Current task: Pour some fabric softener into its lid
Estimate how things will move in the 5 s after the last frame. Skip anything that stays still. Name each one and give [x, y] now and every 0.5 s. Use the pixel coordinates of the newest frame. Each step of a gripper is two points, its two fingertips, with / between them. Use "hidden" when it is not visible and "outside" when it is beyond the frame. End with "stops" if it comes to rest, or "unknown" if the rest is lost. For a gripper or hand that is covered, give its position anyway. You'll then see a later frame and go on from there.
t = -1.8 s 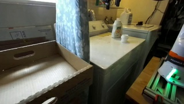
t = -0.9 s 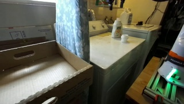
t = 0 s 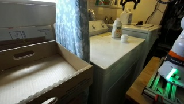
gripper: [134, 10]/[124, 11] [139, 16]/[130, 17] [135, 21]/[127, 20] [133, 22]/[125, 20] [129, 25]/[123, 23] [125, 27]/[119, 25] [122, 29]/[117, 26] [119, 30]/[117, 28] [118, 30]/[117, 30] [117, 29]/[117, 29] [117, 27]/[117, 27]

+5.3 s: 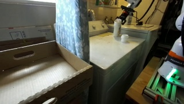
white fabric softener bottle: [117, 28] [117, 28] [118, 27] [119, 26] [120, 26] [123, 25] [123, 26] [123, 26] [123, 26] [122, 27] [122, 28]
gripper: [117, 26]/[117, 26] [117, 25]/[117, 25] [118, 24]/[118, 24] [118, 22]/[118, 22] [120, 23]/[120, 23] [122, 23]/[122, 23] [124, 23]/[124, 23] [123, 24]/[123, 24] [123, 24]/[123, 24] [123, 25]/[123, 25] [123, 27]/[123, 27]

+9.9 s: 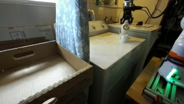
white fabric softener bottle: [125, 28] [124, 28] [122, 28] [121, 28] stops
gripper: [126, 27]/[126, 27] [126, 27]/[126, 27] [124, 27]/[124, 27] [122, 26]/[122, 26] [123, 26]/[122, 26] [124, 27]/[124, 27] [124, 28]/[124, 28] [124, 29]/[123, 29] [126, 28]/[121, 28] [131, 25]/[124, 26] [134, 18]/[126, 20]

